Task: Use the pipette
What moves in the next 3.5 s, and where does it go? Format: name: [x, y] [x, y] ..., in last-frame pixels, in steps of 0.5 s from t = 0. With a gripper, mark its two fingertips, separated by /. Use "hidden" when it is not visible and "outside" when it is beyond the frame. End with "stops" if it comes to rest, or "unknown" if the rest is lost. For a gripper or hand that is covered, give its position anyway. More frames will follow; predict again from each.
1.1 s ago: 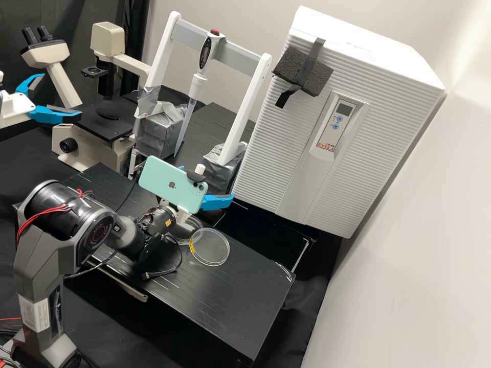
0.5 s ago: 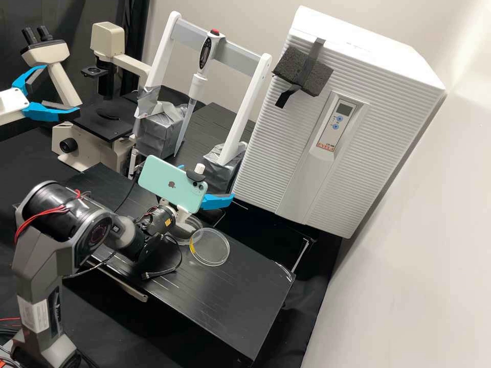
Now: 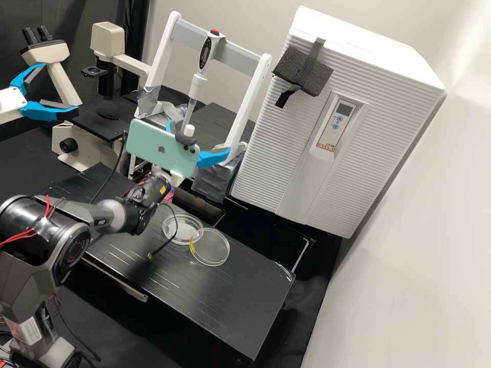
robot's right gripper: [228, 150]/[172, 122] [238, 102]/[179, 73] [217, 82]/[200, 74] [219, 84]/[202, 77] [219, 84]/[202, 77] [217, 85]/[200, 77] [216, 84]/[199, 77] [212, 83]/[195, 75]

